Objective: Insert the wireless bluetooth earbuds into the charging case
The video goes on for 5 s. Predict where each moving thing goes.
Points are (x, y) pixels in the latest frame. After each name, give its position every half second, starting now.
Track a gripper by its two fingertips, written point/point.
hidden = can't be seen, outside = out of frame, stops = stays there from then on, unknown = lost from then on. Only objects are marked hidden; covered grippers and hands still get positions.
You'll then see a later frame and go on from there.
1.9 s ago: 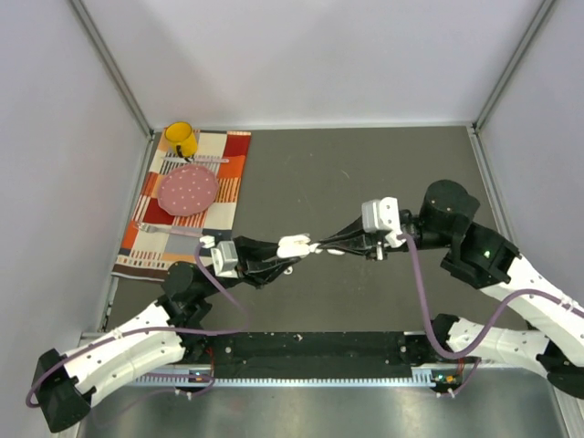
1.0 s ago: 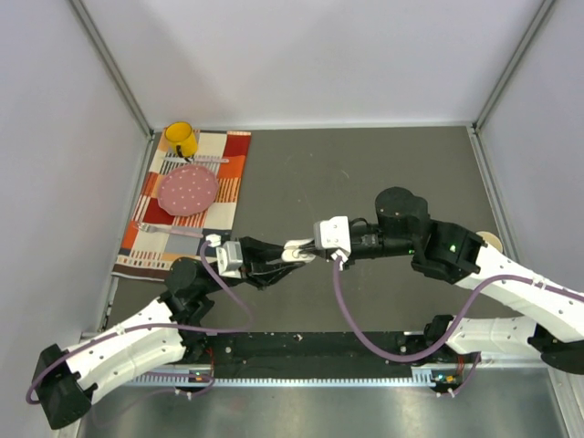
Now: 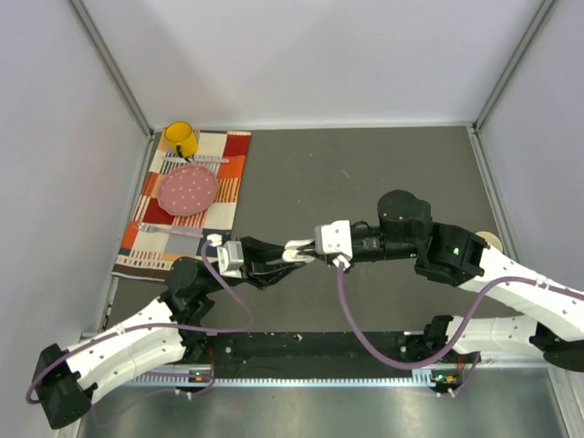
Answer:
white oval charging case: (298, 251) (298, 252) (298, 252) (298, 252) (297, 249) (295, 247) (289, 241) (273, 238) (270, 238) stops
white earbud: (297, 253) (294, 254) (293, 255) (293, 255) (291, 252) (288, 250) (281, 246) (267, 244) (263, 244) stops
robot's left gripper: (302, 251)/(304, 261) (302, 252)/(304, 261) (302, 251)/(304, 261) (302, 251)/(304, 261) (301, 251)/(304, 261) (299, 247)/(301, 256) (292, 242)/(295, 251) (277, 237)/(281, 247) (272, 238)/(277, 247) stops
robot's right gripper: (298, 250)/(298, 250) (293, 250)/(293, 250) (294, 250)/(294, 250) (293, 251)/(293, 251) (292, 253)/(291, 252) (293, 258)/(293, 244) (308, 242)/(319, 205) (366, 172)/(386, 170) (336, 227)/(346, 232) (303, 256)/(314, 261) (291, 263)/(299, 268)

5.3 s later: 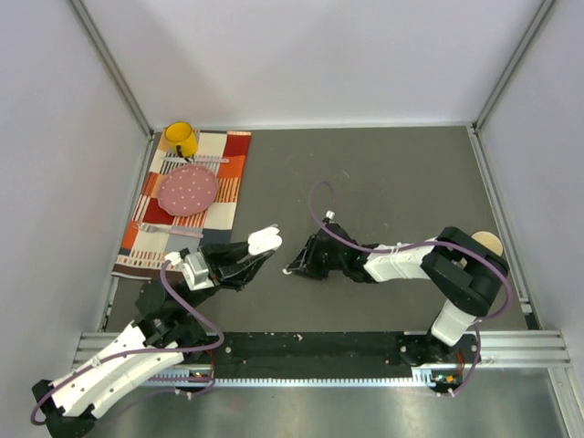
white earbud: (287, 269) (287, 269) (286, 269) (286, 269) (282, 267) (276, 266) stops
robot's right gripper: (289, 268)/(295, 271) (289, 269)/(294, 272) (289, 270)/(292, 272) (288, 270)/(290, 271) (288, 268)/(290, 269) (281, 263)/(283, 264) (278, 256)/(282, 257) (267, 257)/(271, 258) (271, 259)/(274, 259) (276, 260)/(279, 261) (289, 264)/(292, 265)

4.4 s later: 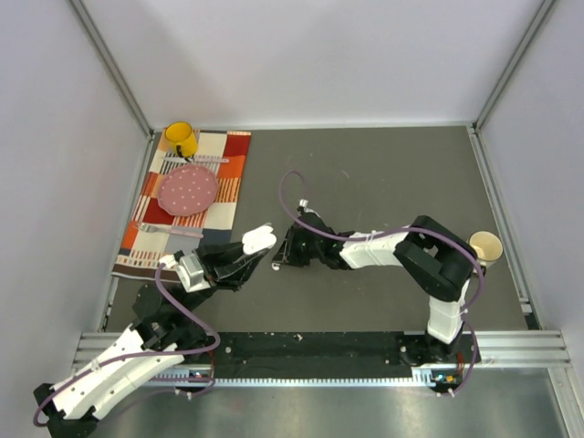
robot's right gripper: (274, 260)/(277, 261) (287, 265)/(291, 265) (273, 254)/(276, 255) (269, 263)/(272, 263) (273, 261)/(276, 262) (289, 262)/(292, 263) (290, 261)/(294, 262) (288, 262)/(291, 263) (286, 262)/(289, 262) (284, 262)/(287, 262) (283, 261)/(283, 261)

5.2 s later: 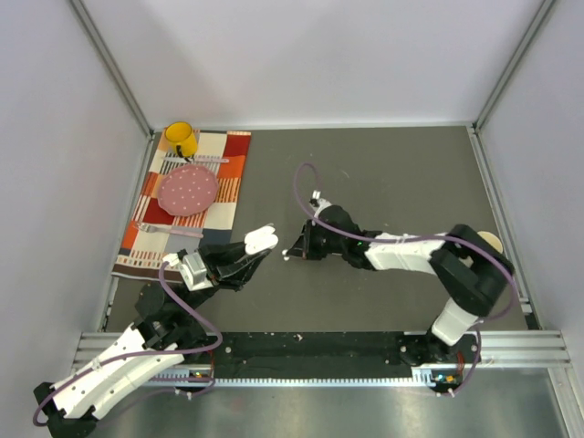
white oval charging case: (261, 239) (264, 242) (271, 244) (280, 251) (287, 257) (292, 259) stops
white earbud: (255, 245) (257, 247) (264, 250) (273, 256) (280, 262) (285, 263) stops
white earbud: (286, 255) (314, 216) (326, 210) (323, 236) (319, 251) (311, 258) (305, 260) (301, 260) stops
robot's left gripper: (264, 239)/(269, 248) (266, 241)/(271, 249) (273, 243)/(278, 252) (283, 250)/(286, 260) (291, 256)/(293, 266) (295, 258)/(297, 268) (296, 259)/(298, 269) (297, 258)/(299, 268) stops
robot's right gripper: (289, 253)/(289, 253) (318, 214)/(318, 214) (331, 209)/(331, 209) (328, 233)/(328, 233) (323, 251)/(323, 251) (314, 255)/(314, 255) (309, 258)/(309, 258) (305, 258)/(305, 258) (304, 259)/(304, 259) (310, 262)/(308, 250) (316, 254)/(320, 219)

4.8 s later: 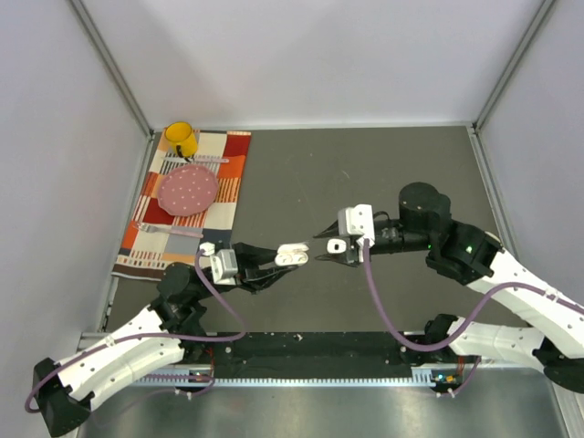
white oval charging case: (292, 255) (292, 255) (292, 255) (292, 253) (287, 249) (284, 236) (294, 236) (308, 238) (312, 241) (313, 244) (312, 246)
robot's left gripper: (295, 254)/(297, 264) (295, 254)/(297, 264) (295, 254)/(297, 264) (295, 253)/(298, 263) (292, 248)/(296, 257) (284, 234)/(289, 240) (294, 236)/(298, 237) (312, 239)/(315, 238) (313, 245)/(318, 243) (314, 246)/(318, 244) (309, 248)/(318, 244)
robot's right gripper: (315, 255)/(314, 238) (317, 213)/(342, 182) (302, 198)/(329, 187) (289, 213)/(312, 203) (285, 232)/(309, 220) (302, 217)/(334, 211) (342, 206)/(372, 212) (342, 213)/(371, 219) (346, 216)/(375, 221) stops

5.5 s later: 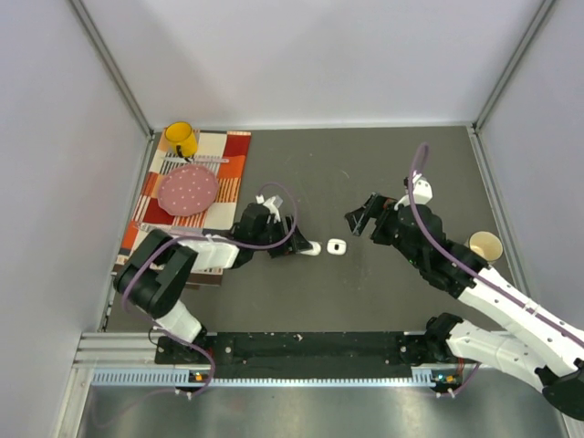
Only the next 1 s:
robot's left gripper: (296, 250)/(311, 245) (272, 229)/(295, 230) (253, 220)/(277, 225)
robot's right gripper: (348, 214)/(376, 220) (345, 217)/(375, 221) (359, 206)/(386, 213)

